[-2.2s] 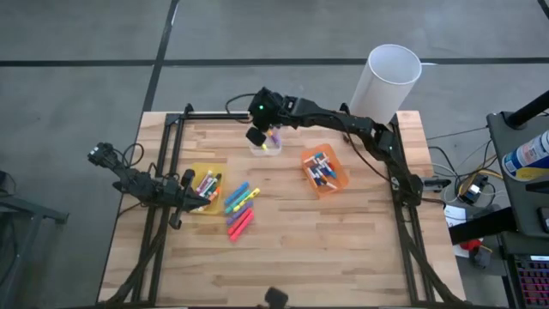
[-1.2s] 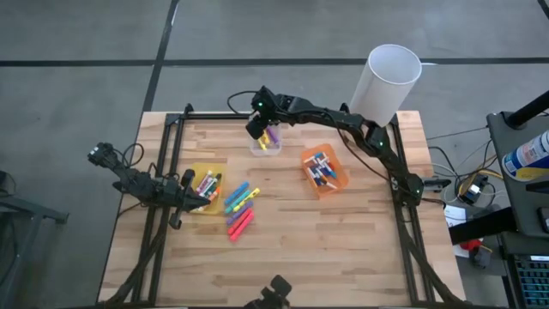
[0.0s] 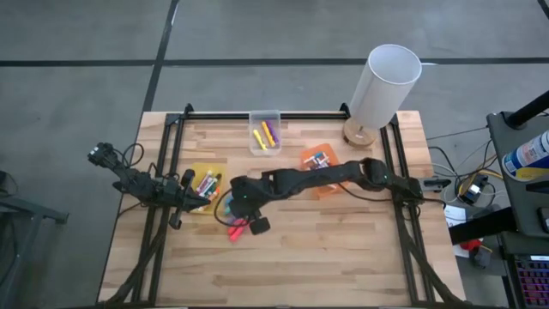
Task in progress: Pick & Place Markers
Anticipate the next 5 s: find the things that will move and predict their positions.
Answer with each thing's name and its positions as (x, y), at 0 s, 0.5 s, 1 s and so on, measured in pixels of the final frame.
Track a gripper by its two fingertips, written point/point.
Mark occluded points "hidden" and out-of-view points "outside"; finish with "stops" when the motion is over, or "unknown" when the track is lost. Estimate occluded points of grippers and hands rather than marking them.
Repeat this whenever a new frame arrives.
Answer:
pink marker: (242, 227) (243, 228) (242, 227) (247, 229) hidden hidden hidden (262, 118) (264, 130) (265, 134) (266, 136)
robot's right gripper: (237, 216)/(234, 210) (244, 223)/(242, 217) (249, 228)/(247, 224) (254, 232)/(253, 230) (269, 221)/(269, 219) (271, 193)/(270, 190) (266, 151)/(266, 148) (267, 122)/(269, 120) (265, 125)/(269, 121) (261, 137)/(265, 130) (245, 181)/(244, 173)

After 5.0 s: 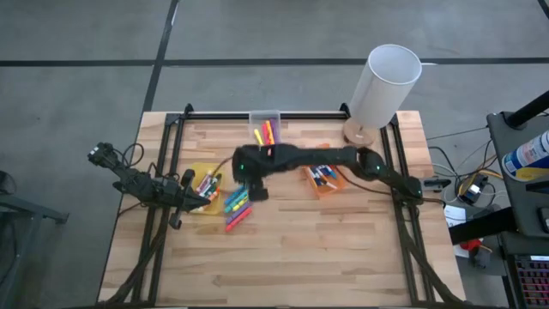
red-pink marker: (238, 220) (239, 220) (240, 220) (241, 221) (241, 224) (245, 209) (252, 175) (259, 135) (264, 122) (265, 129) (265, 132)
robot's right gripper: (245, 181)/(244, 173) (237, 211)/(234, 203) (246, 217)/(243, 209) (251, 220)/(249, 216) (251, 230)/(251, 227) (255, 217)/(255, 214) (263, 178)/(264, 175) (273, 135)/(274, 133) (268, 128)/(270, 126) (269, 130)/(274, 125) (250, 164)/(252, 157)

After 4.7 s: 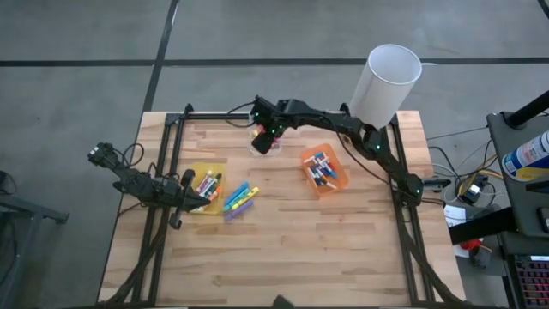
purple marker: (238, 210) (238, 210) (238, 210) (238, 210) (238, 210) (238, 209) (237, 206) (239, 210) (245, 223) (251, 242) hidden
yellow highlighter: (245, 198) hidden hidden (245, 198) hidden hidden (242, 195) (245, 200) (251, 214) hidden hidden
teal marker: (237, 200) (237, 200) (237, 200) (237, 200) (235, 200) (234, 198) (234, 197) (236, 201) (242, 212) hidden (256, 251)
robot's right gripper: (263, 140)/(269, 134) (247, 185)/(246, 177) (242, 212)/(240, 205) (248, 212)/(246, 206) (251, 215)/(249, 209) (233, 205)/(232, 198) (234, 181)/(234, 181) (236, 182)/(236, 182) (243, 188)/(243, 188) (238, 202)/(238, 202) (262, 272)/(262, 272)

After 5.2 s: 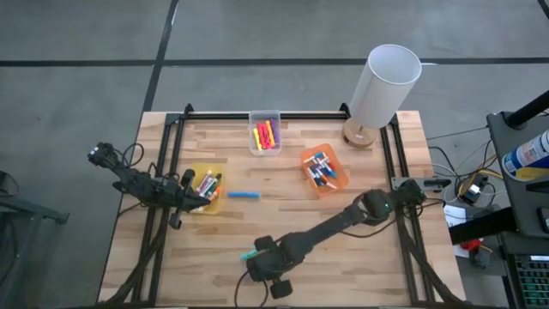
purple marker: hidden hidden hidden (261, 264) (263, 266) hidden hidden hidden (266, 134) stops
teal marker: (256, 251) (256, 253) (256, 254) (256, 253) (252, 242) (249, 231) (244, 220) (241, 210) (239, 205) stops
robot's right gripper: (264, 274)/(264, 273) (266, 277)/(266, 277) (263, 278)/(261, 273) (267, 272)/(265, 263) (267, 271)/(267, 268) (260, 245)/(259, 242) (260, 192)/(260, 189) (266, 141)/(266, 139) (265, 135)/(268, 129) (261, 149)/(263, 142) (262, 195)/(261, 188)

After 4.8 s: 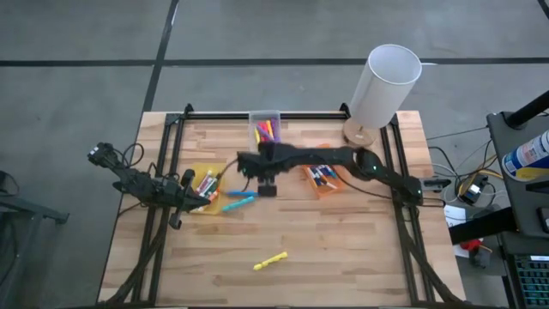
yellow highlighter: (270, 261) (270, 261) hidden hidden hidden hidden hidden hidden hidden (264, 138) hidden
robot's right gripper: (263, 174)/(263, 167) (265, 227)/(262, 219) (264, 259)/(262, 252) (270, 266)/(268, 259) (273, 268)/(271, 261) (265, 251)/(264, 248) (260, 208)/(259, 205) (265, 162)/(265, 159) (262, 129)/(264, 127) (262, 131)/(265, 127) (251, 149)/(253, 142)

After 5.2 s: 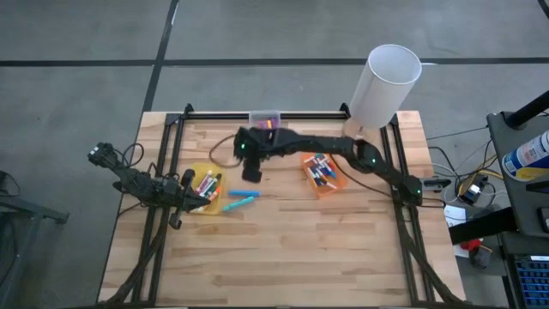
teal marker: (238, 203) (238, 203) (238, 203) (239, 205) (242, 220) (243, 214) (241, 189) hidden (263, 125) (263, 128) (263, 132)
robot's right gripper: (244, 161)/(246, 155) (235, 198)/(234, 191) (236, 203)/(235, 197) (244, 208)/(243, 202) (249, 225)/(248, 222) (249, 238)/(249, 235) (251, 202)/(251, 198) (255, 154)/(256, 152) (266, 131)/(268, 128) (267, 133)/(271, 129) (249, 154)/(251, 147)

